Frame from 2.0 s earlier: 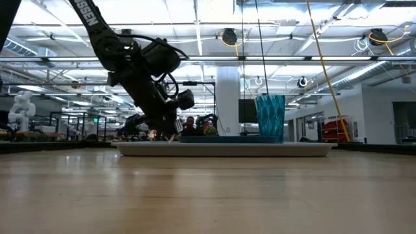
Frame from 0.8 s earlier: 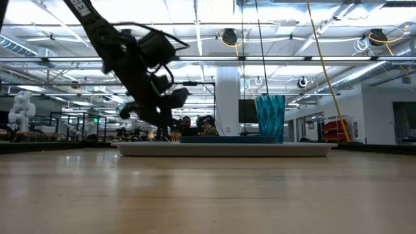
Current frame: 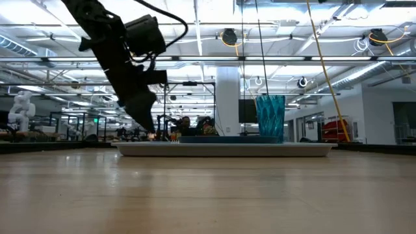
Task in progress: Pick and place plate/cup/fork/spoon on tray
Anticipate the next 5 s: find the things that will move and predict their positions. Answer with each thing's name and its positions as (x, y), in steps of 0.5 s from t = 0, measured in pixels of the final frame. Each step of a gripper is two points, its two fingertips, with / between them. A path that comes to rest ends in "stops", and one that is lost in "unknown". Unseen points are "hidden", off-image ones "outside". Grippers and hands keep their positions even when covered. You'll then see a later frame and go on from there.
metal fork with wooden handle: (174, 143) (174, 143) (172, 143) (172, 143) (172, 143) (177, 143) (181, 143) stops
white tray: (224, 149) (224, 149) (232, 149) (232, 149) (233, 149) (237, 149) (242, 149) stops
blue plate: (229, 140) (229, 140) (231, 140) (231, 140) (232, 140) (236, 140) (239, 140) stops
teal faceted cup: (270, 120) (270, 120) (273, 120) (273, 120) (274, 120) (277, 120) (280, 120) stops
robot's left gripper: (151, 130)/(153, 132) (151, 147)/(150, 150) (156, 150)/(155, 153) (157, 138)/(157, 141) (163, 136)/(163, 139) (171, 145)/(171, 148) (178, 145)/(178, 148) (177, 122)/(178, 125) (189, 95)/(190, 97) (194, 92)/(194, 93) (195, 89)/(196, 89)
robot's right gripper: outside (279, 3)/(277, 11) (279, 3)/(277, 11) (279, 3)/(277, 11) (280, 8)/(278, 15) (285, 27)/(282, 32) (285, 27)/(282, 32) (284, 31)/(286, 42) (366, 76)/(372, 94) outside outside

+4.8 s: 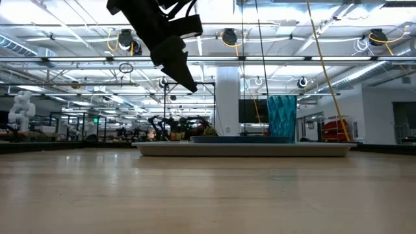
metal spoon with wooden handle: hidden hidden hidden hidden (409, 142) (387, 141) (369, 139) (349, 126) (299, 79) (249, 31) (254, 20)
robot's left gripper: (195, 90)/(195, 90) (196, 88)/(195, 90) (196, 89)/(196, 91) (196, 90)/(196, 91) (196, 89)/(196, 91) (196, 90)/(196, 91) (195, 91)/(196, 91) (207, 65)/(208, 62) (215, 24)/outside (224, 69)/(236, 50) (252, 32)/outside
robot's right gripper: outside outside outside outside outside (373, 131)/(373, 131) (344, 127)/(344, 127) (310, 113)/(310, 113) (253, 61)/(253, 61) (231, 6)/(231, 6) outside

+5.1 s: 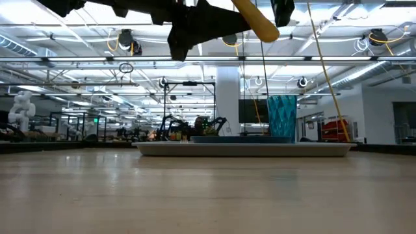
metal spoon with wooden handle: (255, 18) (257, 19) (231, 25) (219, 27) (225, 22) (247, 17) (256, 16) (251, 20) (249, 21) (249, 24) (248, 25)
robot's left gripper: (255, 21)/outside (263, 8)/(264, 4) (221, 20)/(221, 18) (228, 40)/(229, 37) (236, 24)/(236, 20) (229, 28)/(231, 19) (204, 4)/outside (219, 27)/(237, 16) (235, 38)/(253, 29) (245, 55)/(260, 47) (253, 53)/(256, 51)
robot's right gripper: outside outside outside outside/(233, 7) outside/(225, 1) outside outside/(257, 1) (253, 10)/(254, 12) (250, 15)/(251, 17) stops

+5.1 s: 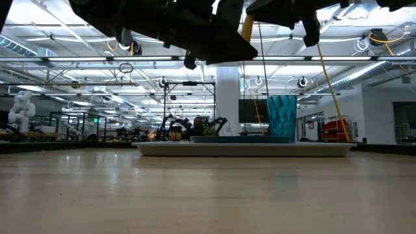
metal spoon with wooden handle: (248, 25) (237, 26) (227, 27) (225, 28) (222, 33) (221, 35) (209, 29) (202, 24) (199, 21) stops
robot's left gripper: (254, 53)/(256, 52) (252, 57)/(253, 56) (213, 69)/(214, 69) (210, 68)/(211, 68) (206, 68)/(207, 69) (204, 68)/(209, 71) (186, 53)/(190, 48) (185, 39)/(184, 28) (192, 30)/(191, 19) (202, 40)/(200, 27) (201, 43)/(199, 34)
robot's right gripper: (251, 16)/(252, 18) (249, 12)/(252, 17) (248, 9)/(254, 21) (232, 22)/(239, 33) (223, 28)/(227, 34) (222, 29)/(224, 31) (213, 21)/(214, 23) (208, 3)/(207, 6) outside stops

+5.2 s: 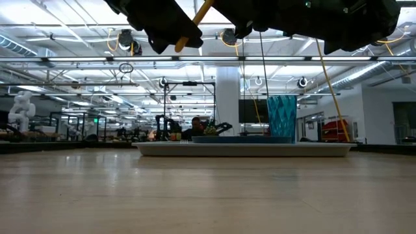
metal spoon with wooden handle: (198, 21) (199, 22) (197, 33) (184, 61) (168, 92) (162, 119) (159, 139) (159, 140) hidden hidden hidden
robot's left gripper: (200, 43)/(199, 37) (198, 48)/(197, 42) (188, 67)/(187, 63) (161, 93)/(163, 92) (156, 111)/(162, 110) (165, 147)/(172, 145) (158, 152)/(165, 150) (158, 152)/(166, 151) (157, 152)/(168, 149) (165, 107)/(174, 103) (194, 44)/(199, 37)
robot's right gripper: outside outside/(207, 5) (211, 36)/(210, 48) (253, 61)/(254, 61) (268, 43)/(270, 43) (277, 35)/(278, 31) (277, 32)/(278, 27) (277, 33)/(278, 28) (277, 33)/(278, 28) (278, 30)/(277, 28) (282, 38)/(279, 43)

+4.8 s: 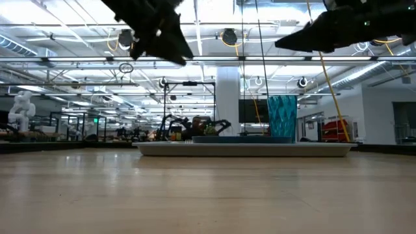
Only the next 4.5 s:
robot's left gripper: (186, 65)/(193, 60) (187, 38)/(190, 31) (162, 54)/(162, 53) (117, 53)/(117, 53) (109, 57)/(109, 57) (109, 55)/(108, 55) (110, 55)/(110, 55) stops
robot's right gripper: (279, 38)/(277, 40) (293, 34)/(286, 42) (298, 47)/(298, 48) (303, 50)/(303, 50) (313, 51)/(313, 51) (316, 55)/(316, 55) (320, 55)/(320, 55) (322, 51)/(322, 51) (326, 63)/(326, 63) (327, 62)/(327, 62)

